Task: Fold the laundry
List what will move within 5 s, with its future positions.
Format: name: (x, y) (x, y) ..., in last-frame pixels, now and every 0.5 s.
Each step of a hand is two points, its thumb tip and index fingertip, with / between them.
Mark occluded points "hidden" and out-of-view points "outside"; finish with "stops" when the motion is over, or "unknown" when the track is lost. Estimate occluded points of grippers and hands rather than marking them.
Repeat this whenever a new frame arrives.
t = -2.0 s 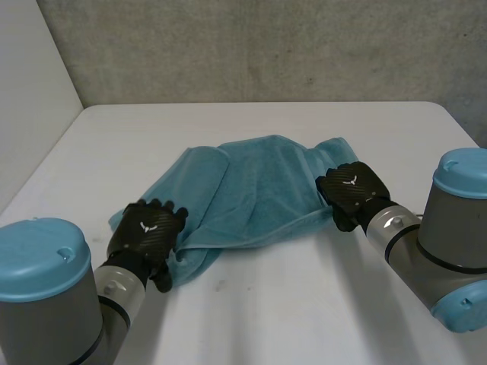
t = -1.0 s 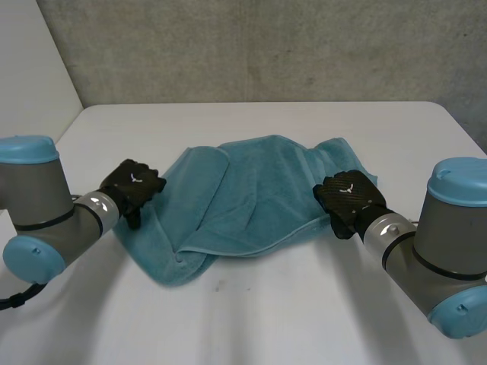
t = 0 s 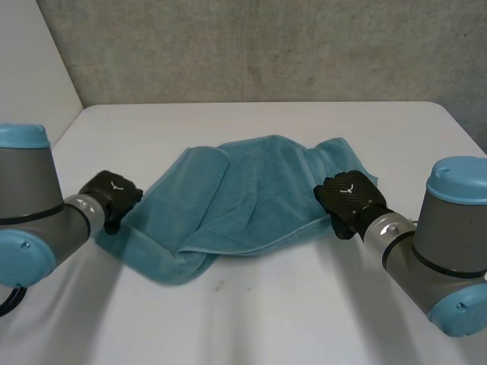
teal towel: (238, 202) (239, 204) (241, 202) (252, 207) (248, 207) (248, 207) (245, 194) (243, 167) (253, 163) (245, 87) (257, 198)
left five-fingered robot hand: (113, 230)/(135, 204) (119, 239)/(145, 200) (126, 243)/(147, 214) (111, 214)/(128, 179) (101, 216)/(119, 182) (103, 217)/(119, 186) (80, 191)/(94, 159) (47, 124)/(55, 94) (84, 97)/(95, 72) (86, 102)/(88, 82) (73, 229)/(82, 208)
right five-fingered robot hand: (342, 234)/(322, 202) (339, 241)/(318, 208) (343, 237)/(323, 204) (340, 211)/(326, 158) (342, 224)/(301, 191) (340, 224)/(306, 203) (387, 180)/(363, 161) (472, 98)/(459, 80) (439, 106)/(428, 85) (419, 94)/(406, 67) (452, 236)/(426, 212)

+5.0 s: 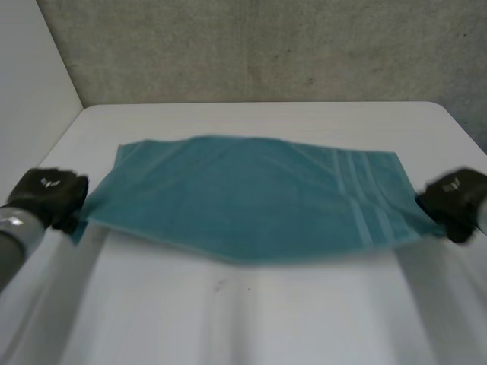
teal towel: (257, 198) (264, 208) (264, 203) (258, 204) (257, 203) (257, 204) (257, 206) (256, 206) (251, 202) (247, 199) (237, 194)
left five-fingered robot hand: (73, 229)/(82, 208) (97, 196)/(107, 175) (112, 175)/(122, 154) (109, 164)/(126, 115) (95, 160)/(122, 115) (93, 180)/(123, 133) (96, 205)/(126, 153) (92, 211)/(120, 158) (80, 189)/(104, 142) (67, 166)/(87, 125) (29, 157)/(46, 116)
right five-fingered robot hand: (452, 236)/(426, 212) (437, 202)/(419, 180) (419, 177)/(408, 155) (418, 167)/(407, 117) (413, 186)/(399, 128) (411, 193)/(396, 136) (411, 195)/(395, 139) (401, 197)/(384, 142) (378, 198)/(358, 145) (354, 198)/(333, 148) (344, 172)/(335, 158)

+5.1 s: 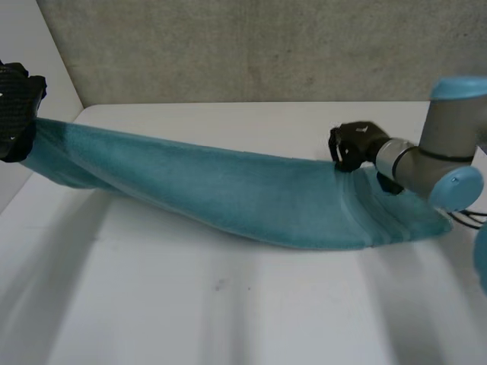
teal towel: (234, 192) (232, 202) (232, 203) (224, 200) (215, 197) (227, 181) (244, 129) (258, 93) (260, 123) (262, 152) (263, 176)
left five-fingered robot hand: (21, 155)/(37, 114) (27, 156)/(41, 117) (26, 159)/(41, 119) (16, 144)/(27, 103) (11, 134)/(19, 94) (34, 150)/(45, 116) (63, 131)/(71, 103) (86, 121)/(93, 98) (88, 147)/(95, 123) (90, 172)/(98, 149) (92, 193)/(100, 169)
right five-fingered robot hand: (342, 167)/(336, 160) (384, 183)/(374, 163) (360, 193)/(338, 161) (331, 196)/(308, 166) (335, 192)/(321, 175) (378, 181)/(362, 163) (380, 155)/(365, 133) (381, 139)/(366, 113) (380, 161)/(358, 134) (379, 184)/(351, 156) (378, 199)/(346, 173)

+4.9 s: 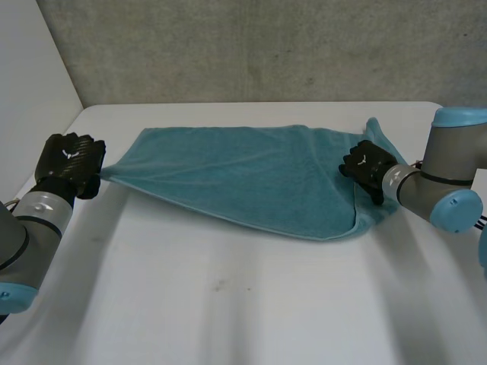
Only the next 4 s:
teal towel: (263, 176) (264, 176) (265, 177) (265, 180) (268, 197) (271, 213) (274, 215) (275, 206) (277, 197)
left five-fingered robot hand: (92, 193)/(100, 169) (91, 193)/(99, 169) (89, 193)/(97, 169) (88, 196)/(97, 172) (83, 213)/(97, 187) (78, 229)/(97, 201) (87, 227)/(107, 191) (104, 212)/(123, 166) (122, 198)/(140, 140)
right five-fingered robot hand: (378, 202)/(345, 173) (378, 192)/(351, 172) (385, 190)/(361, 170) (396, 201)/(370, 179) (434, 218)/(416, 197) (472, 236)/(462, 216) (478, 237)/(469, 210) (462, 227)/(449, 187) (446, 217)/(429, 164)

